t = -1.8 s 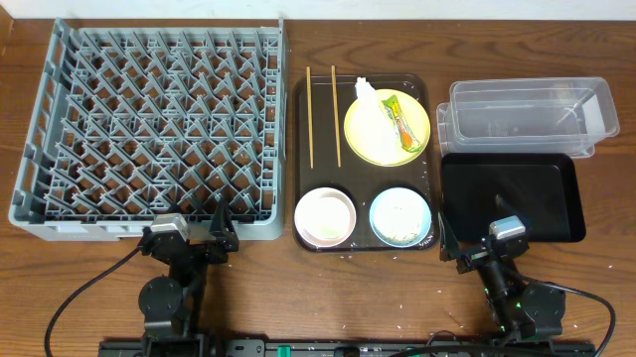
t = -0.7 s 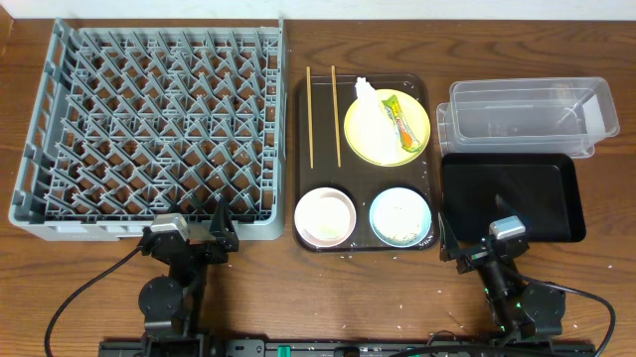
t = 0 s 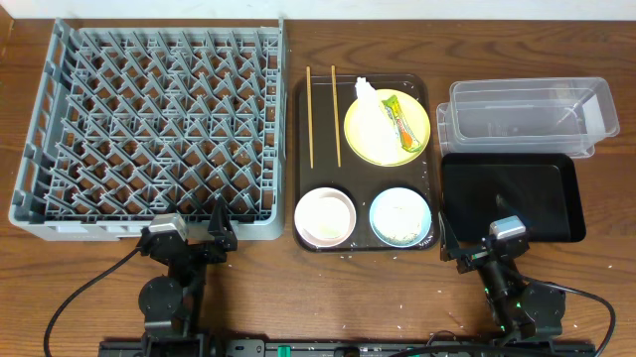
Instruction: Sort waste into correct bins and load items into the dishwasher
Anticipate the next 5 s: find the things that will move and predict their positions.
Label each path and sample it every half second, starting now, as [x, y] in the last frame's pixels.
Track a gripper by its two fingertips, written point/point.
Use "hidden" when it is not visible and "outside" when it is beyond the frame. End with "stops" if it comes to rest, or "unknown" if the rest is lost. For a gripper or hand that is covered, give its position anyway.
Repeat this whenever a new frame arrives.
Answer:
white crumpled napkin: [377, 119] [377, 119] [377, 119] [377, 119] [377, 119] [375, 118] [417, 81] [502, 90] [518, 108] [515, 124] [515, 127]
green and orange snack wrapper: [400, 123] [400, 123] [400, 123] [400, 123] [400, 123] hidden [397, 123] [397, 123] [397, 123] [397, 123] [415, 123]
robot's left gripper: [175, 206]/[220, 201] [188, 199]/[232, 200] [183, 177]/[232, 185] [191, 157]/[237, 152] [199, 158]/[242, 150] [199, 150]/[244, 151] [163, 178]/[218, 181] [173, 212]/[225, 210] [175, 219]/[226, 216] stops
robot's right gripper: [442, 213]/[494, 198] [439, 212]/[492, 193] [443, 186]/[497, 164] [426, 108]/[472, 99] [358, 134]/[400, 119] [366, 143]/[381, 140] [404, 110]/[404, 110] [503, 95]/[503, 95] [494, 101]/[511, 122] [401, 91]/[428, 94] [383, 120]/[403, 115]

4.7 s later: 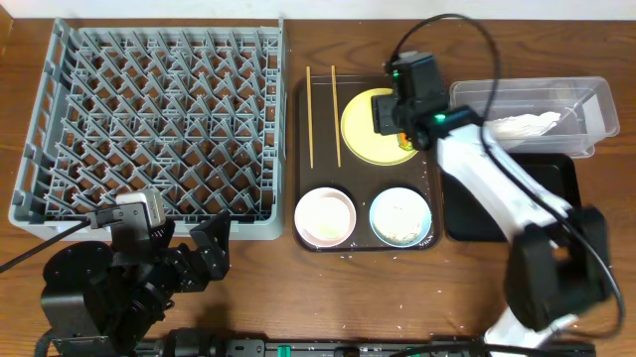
green and orange snack wrapper: [397, 123] [426, 122] [455, 122] [484, 121] hidden [486, 119] [486, 119] [486, 119] hidden [486, 119] [486, 119]
white cup: [326, 215] [326, 215] [326, 215] [326, 215] [326, 215] [326, 215] [326, 215] [344, 170] [342, 137] [309, 167] [299, 170]
robot's left gripper: [175, 219]/[227, 216] [175, 219]/[226, 216] [175, 219]/[227, 216] [175, 219]/[227, 216] [175, 219]/[227, 216] [169, 199]/[222, 198] [155, 190]/[214, 187] [181, 181]/[232, 176] [259, 157]/[285, 168] [290, 167]/[299, 188] [299, 173]/[305, 190]
robot's right gripper: [378, 106]/[408, 102] [395, 121]/[395, 121] [488, 88]/[488, 88] [486, 86]/[507, 116] [401, 114]/[434, 116] [346, 182]/[366, 170] [339, 207]/[344, 203] [362, 157]/[362, 157] [361, 121]/[361, 121] [316, 149]/[316, 149] [304, 149]/[304, 149]

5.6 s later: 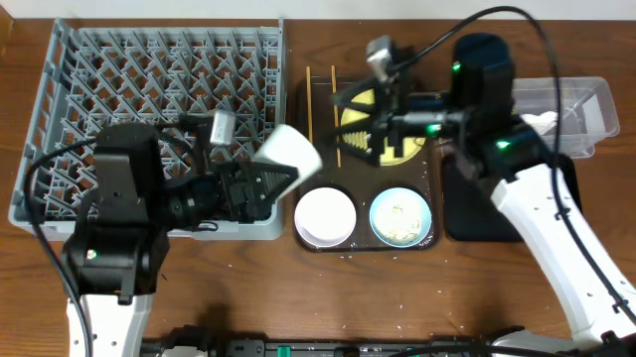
white cup: [287, 160] hidden hidden hidden [169, 201] hidden hidden hidden hidden hidden hidden
robot's left gripper: [272, 170]/[293, 173] [162, 206]/[197, 187] [136, 206]/[166, 182] [148, 208]/[172, 182] [153, 209]/[180, 177] [190, 170]/[226, 157] [214, 173]/[263, 180] stops
robot's right gripper: [326, 135]/[336, 101] [351, 155]/[392, 146] [344, 163]/[389, 150] [345, 164]/[390, 151] [346, 165]/[391, 152] [349, 159]/[386, 148] [353, 147]/[371, 143] [355, 157]/[370, 153] [363, 198]/[379, 195] [367, 212]/[381, 210] [378, 218]/[378, 218]

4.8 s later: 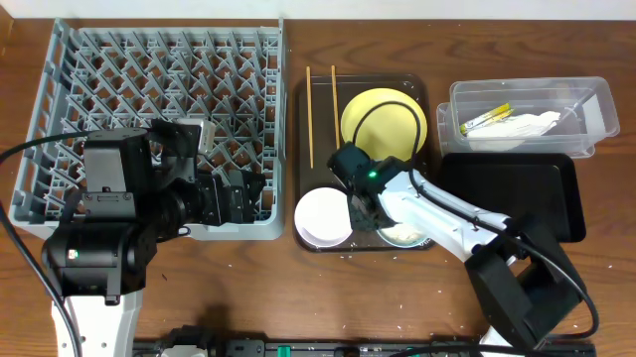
light blue bowl: [402, 217] [409, 212] [447, 185] [479, 171] [494, 173] [495, 168] [496, 171] [496, 174] [496, 175] [481, 169] [434, 182]
rice food scraps: [402, 221] [409, 217] [454, 195] [487, 190] [498, 203] stops
robot's right gripper: [374, 218]/[378, 217] [379, 215]/[379, 215] [419, 170]/[419, 170] [472, 164]/[472, 164] [496, 160]/[496, 160] [497, 158]/[497, 158] [498, 157]/[498, 157] [494, 160]/[494, 160] [491, 160]/[491, 160] [483, 160]/[483, 160] [394, 189]/[394, 189]

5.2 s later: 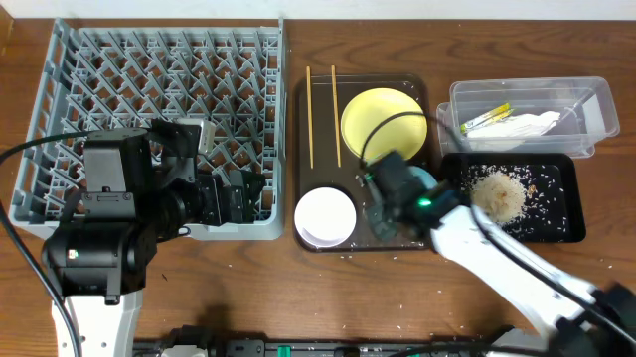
wooden chopstick: [310, 117] [310, 117] [310, 117] [310, 117] [310, 117] [310, 117] [310, 117] [313, 117] [318, 118] [312, 120] [293, 122]
robot's left gripper: [213, 173]/[262, 180] [213, 173]/[262, 180] [212, 166]/[261, 173] [213, 150]/[260, 151] [274, 107]/[315, 112] [300, 112]/[322, 114] [305, 116]/[324, 119] [311, 124]/[322, 126] [317, 125]/[319, 126] [313, 111]/[315, 111] [259, 113]/[261, 113]
robot's right gripper: [384, 211]/[384, 211] [379, 212]/[399, 203] [367, 144]/[385, 140] [380, 132]/[405, 131] [392, 158]/[425, 161] [393, 166]/[426, 168] [393, 166]/[426, 168] [388, 168]/[420, 169] stops

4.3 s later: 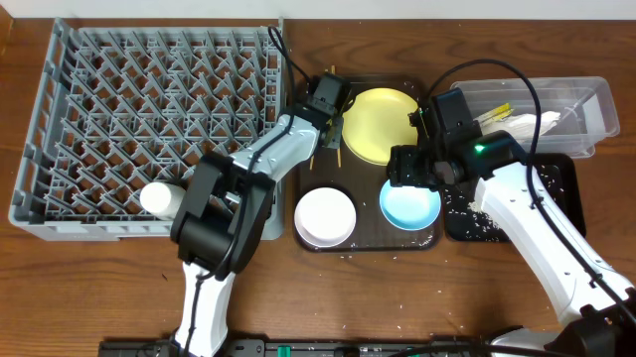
wooden chopstick: [319, 119] [301, 121] [282, 123] [271, 130] stops
wooden chopstick: [336, 116] [336, 116] [336, 116] [336, 116] [336, 116] [336, 116] [336, 116] [331, 120] [326, 120] [285, 125] [262, 131]
robot's left gripper: [316, 126]/[318, 126] [283, 104]/[285, 104] [262, 122]/[264, 122] [257, 130]/[269, 131] [299, 100]/[324, 103] [321, 100]/[341, 102] [324, 106]/[341, 108] [327, 113]/[331, 114] [327, 111]/[329, 111] [273, 114]/[275, 114] [260, 128]/[262, 128]

